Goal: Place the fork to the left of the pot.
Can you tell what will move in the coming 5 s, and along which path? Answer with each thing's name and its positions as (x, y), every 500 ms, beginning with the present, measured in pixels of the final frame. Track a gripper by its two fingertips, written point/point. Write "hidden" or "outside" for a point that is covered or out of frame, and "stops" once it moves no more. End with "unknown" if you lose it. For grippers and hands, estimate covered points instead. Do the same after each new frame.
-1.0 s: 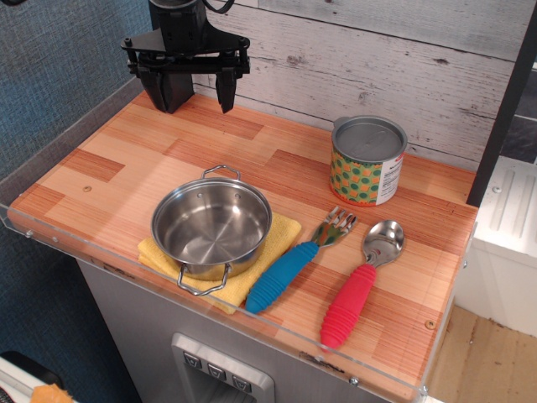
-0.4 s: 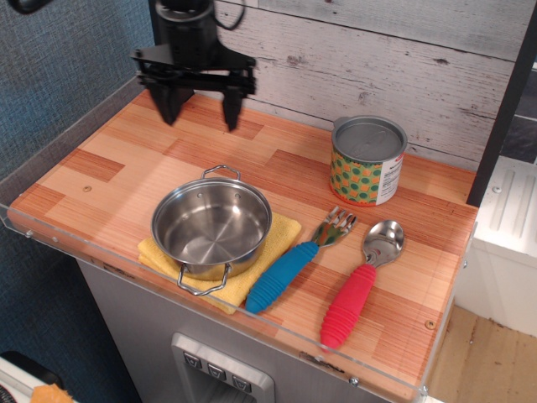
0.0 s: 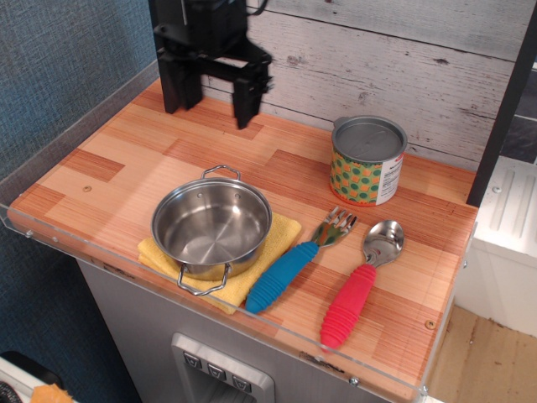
fork with blue handle: (298, 259) (298, 259) (298, 259) (298, 259) (298, 259) (298, 259) (298, 259) (301, 260) (302, 258) (292, 232) (274, 204)
black robot gripper: (188, 110)/(242, 128) (237, 131)/(285, 157) (268, 175)/(314, 207) (278, 202)/(318, 233) (283, 219)/(324, 251) (286, 232)/(325, 265) (285, 249)/(318, 278) (294, 255)/(316, 276) (298, 254)/(317, 272) (288, 228)/(310, 245) (271, 196)/(293, 213)

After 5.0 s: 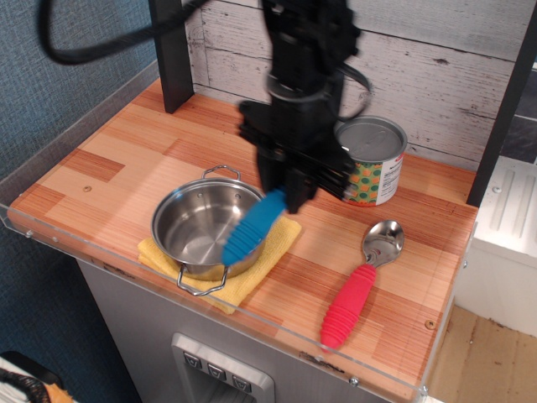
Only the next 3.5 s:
fork with blue handle: (274, 204) (205, 180) (136, 151) (121, 163) (125, 177) (128, 185) (137, 195) (136, 194)
black robot gripper: (271, 196)/(293, 213) (201, 173)/(223, 187) (131, 145)/(152, 158) (114, 160)/(134, 171) (117, 175)/(137, 186) (120, 181)/(140, 192) (126, 186)/(149, 197) (105, 179)/(148, 196)

